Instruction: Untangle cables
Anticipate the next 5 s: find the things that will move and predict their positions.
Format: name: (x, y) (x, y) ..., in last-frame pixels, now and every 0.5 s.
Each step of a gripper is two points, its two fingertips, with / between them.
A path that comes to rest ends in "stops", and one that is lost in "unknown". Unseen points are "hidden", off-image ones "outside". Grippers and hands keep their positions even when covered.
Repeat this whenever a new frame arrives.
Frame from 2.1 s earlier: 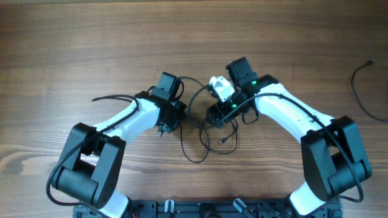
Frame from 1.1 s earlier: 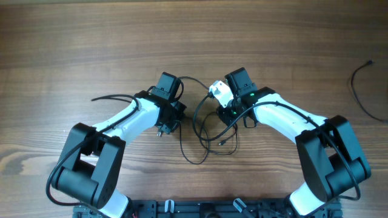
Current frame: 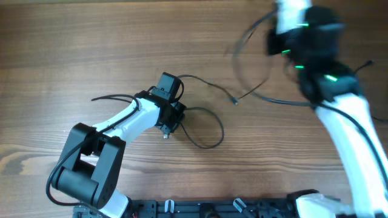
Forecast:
thin black cable: (262, 64) (271, 60) (250, 84) (237, 100) (236, 103) (234, 98) (238, 80) (246, 74) (256, 79) (247, 87) (250, 88)
robot's right gripper: (276, 16)/(276, 16) (296, 15)/(296, 15) (262, 62)/(263, 62) (229, 88)/(250, 79) (231, 88)/(249, 73) (235, 81)/(237, 79) (240, 61)/(241, 61) (275, 12)/(276, 11) (251, 55)/(252, 54) (224, 71)/(244, 60) (232, 73)/(249, 67)

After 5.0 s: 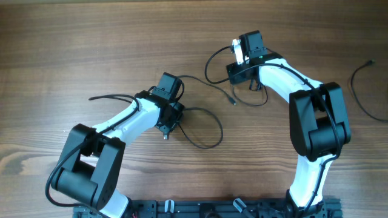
thin black cable: (250, 88) (274, 67) (322, 48) (338, 37) hidden (339, 33) stops
thicker black USB cable: (198, 111) (198, 111) (198, 111) (198, 111) (198, 106) (198, 108) (198, 111) (199, 112) (205, 106) (233, 77) (261, 48)
robot's left gripper: (175, 121)/(177, 118) (175, 121)/(177, 119) (175, 121)/(175, 121) (175, 121)/(175, 121) (201, 84)/(201, 84) (167, 111)/(191, 103) (132, 126)/(151, 102) (119, 140)/(135, 112) stops
robot's right gripper: (232, 73)/(249, 67) (259, 46)/(259, 46) outside (327, 19)/(356, 22) (296, 6)/(319, 15) (230, 58)/(253, 68) (191, 92)/(216, 95) (172, 123)/(188, 102) (186, 121)/(187, 117) (225, 77)/(225, 77) (284, 31)/(284, 31)

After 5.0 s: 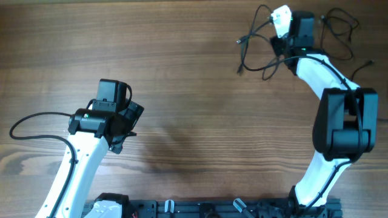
thicker black USB cable: (261, 48) (270, 51) stops
robot's right gripper: (284, 31)/(284, 31) (292, 40)/(321, 37) outside (349, 20)/outside (348, 104)/outside (328, 146)/outside (302, 111)/(350, 106) (292, 106)/(331, 104) (288, 110)/(321, 111) stops

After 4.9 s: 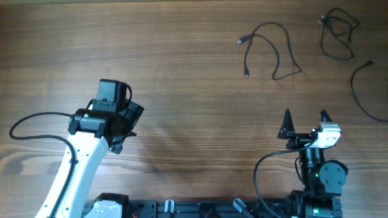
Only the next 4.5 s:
robot's left gripper: (119, 140)/(135, 112) (106, 133)/(122, 109) (105, 124)/(125, 114) (113, 116)/(143, 117) (115, 115)/(146, 119) stops

